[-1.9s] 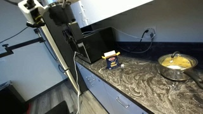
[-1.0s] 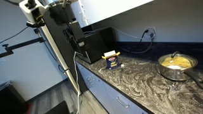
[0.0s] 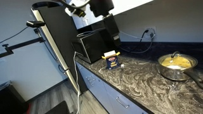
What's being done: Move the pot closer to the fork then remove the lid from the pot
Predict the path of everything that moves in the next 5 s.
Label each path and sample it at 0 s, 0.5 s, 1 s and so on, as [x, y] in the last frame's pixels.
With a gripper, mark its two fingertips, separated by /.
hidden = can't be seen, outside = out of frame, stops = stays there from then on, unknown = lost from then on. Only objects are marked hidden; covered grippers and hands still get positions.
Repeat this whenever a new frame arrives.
gripper: [119, 45]/[115, 39] [148, 58]/[147, 47] [164, 69]/[166, 56] [165, 67]/[172, 54] [177, 72]/[193, 61] [173, 69]/[195, 64] [178, 70]/[201, 67] [178, 74]/[201, 72] [180, 78]/[198, 77] [186, 79]/[191, 78] [188, 78]/[191, 78]

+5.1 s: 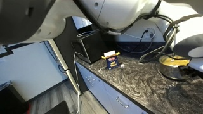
steel pot with black handle: [179, 68] [181, 67] [178, 66] [164, 67] [151, 68] [140, 69] [138, 71] [139, 73] [139, 75] stops
glass lid with black handle: [178, 60] [179, 59] [176, 58] [162, 60] [149, 62] [137, 63] [135, 65] [136, 67] [136, 69] stops
gripper: [189, 77]/[192, 76] [190, 74]/[193, 74] [188, 74]/[190, 74] [182, 77]/[184, 77] [163, 77]/[165, 76] [150, 76]/[151, 75] [147, 76]/[148, 75] [148, 79]/[149, 78] [148, 81]/[149, 80] [148, 81]/[152, 79] [147, 78]/[159, 71]

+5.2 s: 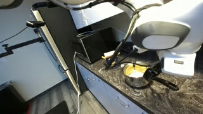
gripper: [148, 80]/[162, 72] [143, 72]/[157, 65] [127, 66]/[136, 60] [125, 66]/[128, 62] [127, 65]/[127, 61] [129, 63]/[122, 59] [138, 60]/[123, 60] [147, 55]/[129, 58] [144, 58]/[127, 59] [145, 59]/[130, 58] [141, 59]/[127, 59]

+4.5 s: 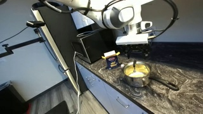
glass lid with black handle: [137, 69] [137, 69] [137, 69] [136, 69] [136, 66] [137, 60] [149, 57] [173, 57] [187, 67] [201, 77] [194, 84]
gripper: [144, 59]/[130, 58] [141, 60]/[127, 60] [139, 62]/[129, 62] [135, 64]/[133, 63] [135, 61]/[133, 61] [135, 54]/[133, 54] [146, 51]/[144, 51] [171, 49]/[167, 48] [197, 57]/[193, 56] outside/[202, 67] [197, 78]/[194, 76]

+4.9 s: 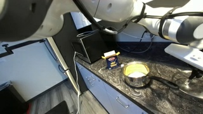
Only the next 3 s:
glass lid with black handle: [194, 84] [191, 87] stops
gripper: [199, 77]/[195, 75] [191, 81]/[188, 79] [192, 80]/[185, 76] [197, 67]/[177, 61] [195, 46]/[171, 44] [181, 44]/[159, 43] [182, 45]/[159, 44]

